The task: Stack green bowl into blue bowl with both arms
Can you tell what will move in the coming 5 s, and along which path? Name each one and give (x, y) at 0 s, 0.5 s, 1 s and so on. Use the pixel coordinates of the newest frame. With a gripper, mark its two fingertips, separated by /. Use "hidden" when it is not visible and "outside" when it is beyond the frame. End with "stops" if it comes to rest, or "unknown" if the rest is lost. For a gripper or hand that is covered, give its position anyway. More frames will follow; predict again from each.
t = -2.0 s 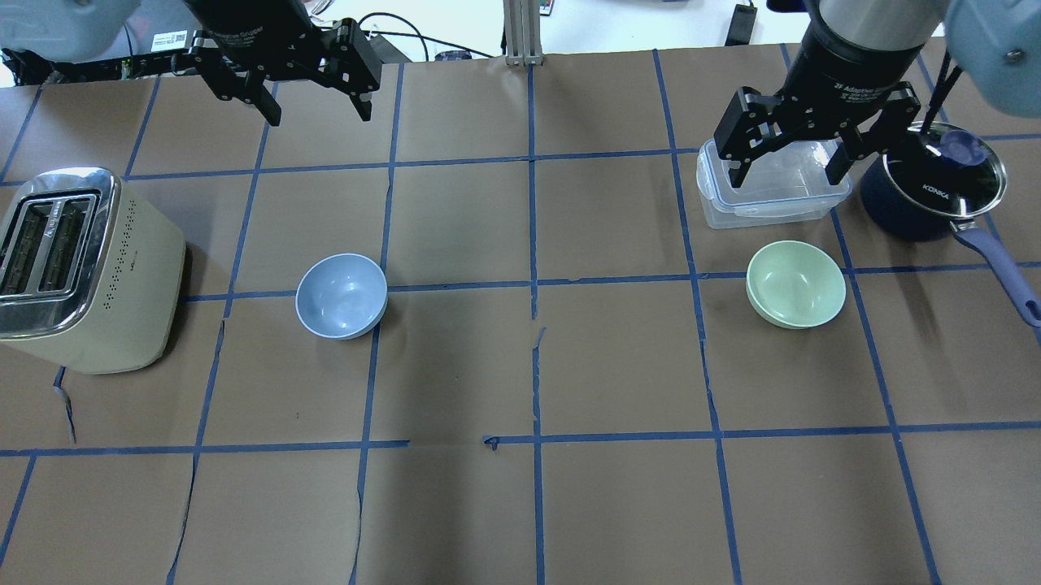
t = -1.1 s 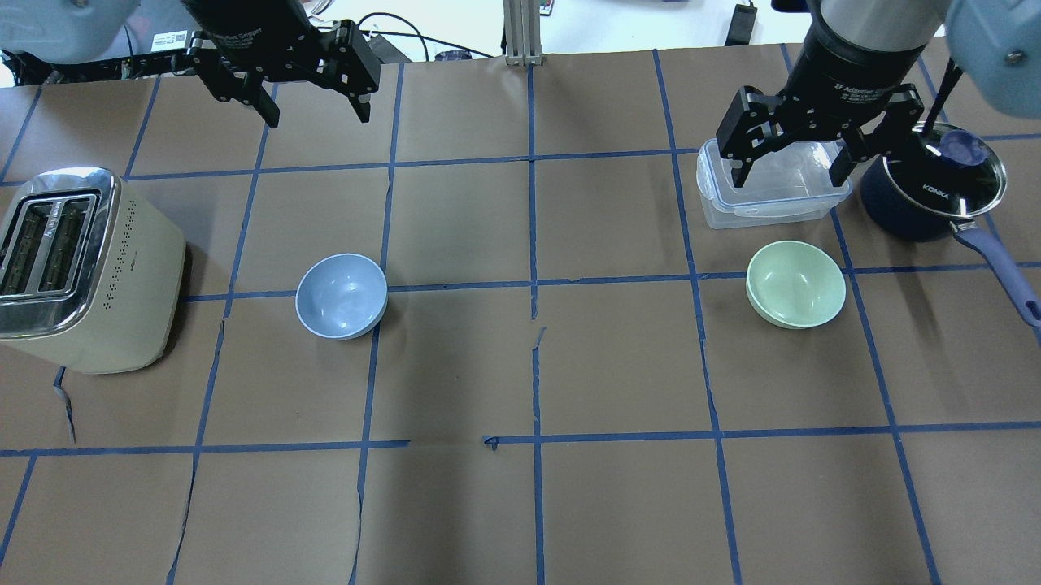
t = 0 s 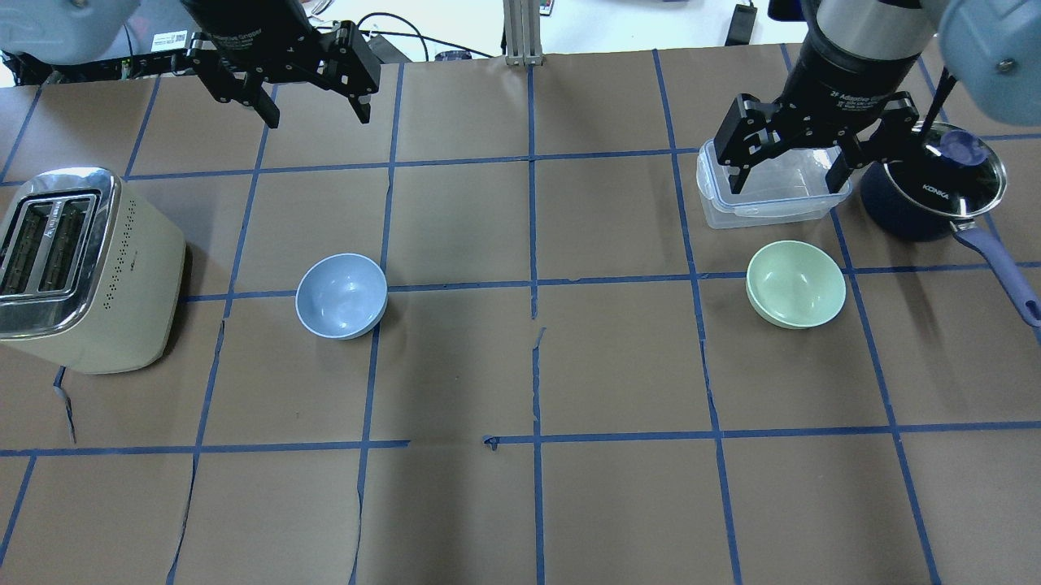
blue bowl: (342, 296) (342, 296) (342, 296) (342, 296) (342, 296) (342, 296) (342, 296) (342, 296) (342, 296) (342, 296) (400, 285)
robot's left gripper: (276, 123)/(360, 119) (276, 123)/(360, 119) (276, 123)/(360, 119) (277, 135)/(361, 132) (278, 139)/(361, 136) (290, 163)/(370, 160) (325, 241)/(390, 239) (345, 286)/(403, 284) (363, 309)/(401, 308) (382, 300)/(387, 300) (424, 282)/(428, 282)
robot's right gripper: (736, 187)/(825, 187) (735, 187)/(824, 187) (736, 188)/(824, 188) (735, 189)/(824, 188) (741, 194)/(828, 195) (744, 224)/(819, 227) (733, 248)/(798, 250) (724, 261)/(785, 262) (720, 270)/(779, 271) (721, 274)/(773, 274) (752, 279)/(761, 278)

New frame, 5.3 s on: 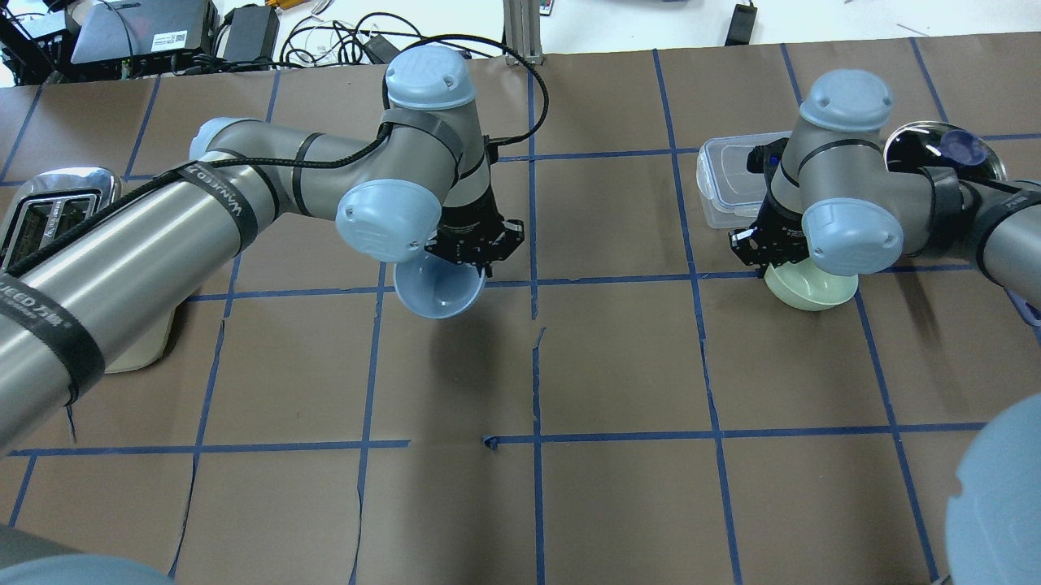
blue bowl: (439, 278) (501, 281) (536, 284) stops
green bowl: (810, 270) (825, 258) (832, 249) (833, 242) (807, 217) (725, 218) hidden (566, 247) (559, 253) (547, 264) (537, 271)
robot's left gripper: (483, 273)/(486, 273) (569, 272)/(572, 271) (542, 269)/(574, 265) (508, 222)/(573, 212) (390, 198)/(470, 197) (284, 202)/(368, 201) (249, 173)/(332, 169) stops
robot's right gripper: (759, 273)/(764, 273) (772, 263)/(776, 262) (779, 251)/(783, 251) (779, 246)/(783, 245) (763, 219)/(768, 219) (675, 217)/(679, 217) (569, 232)/(573, 232) (523, 245)/(527, 244) (515, 254)/(519, 253) (503, 266)/(509, 265) (477, 241)/(519, 239)

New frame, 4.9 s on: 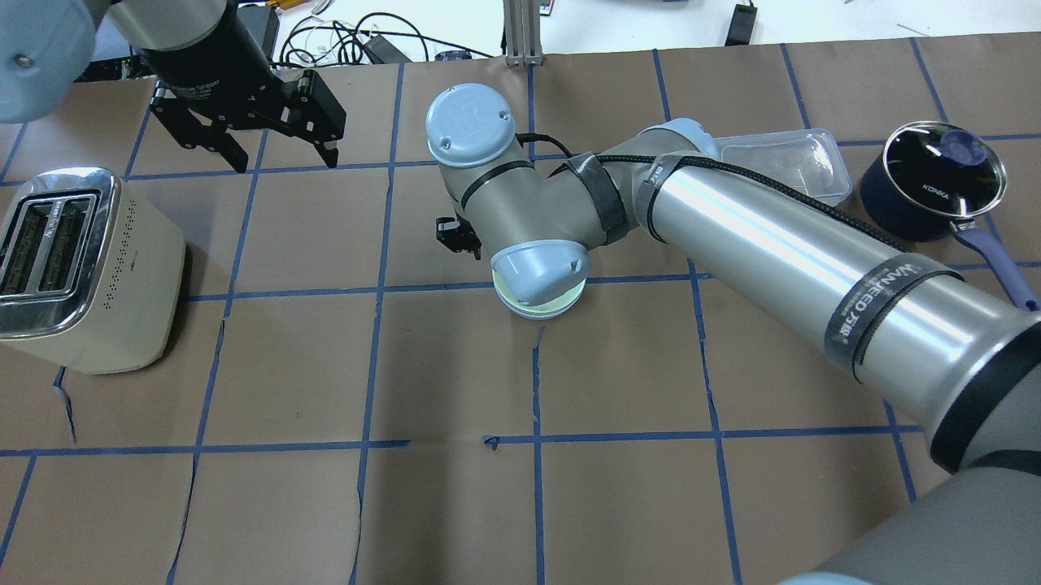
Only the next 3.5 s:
robot's right gripper: (484, 253)/(515, 251) (495, 207)/(557, 205) (586, 182)/(649, 182) (669, 167)/(740, 167) (718, 189)/(797, 186) (730, 200)/(814, 197) stops

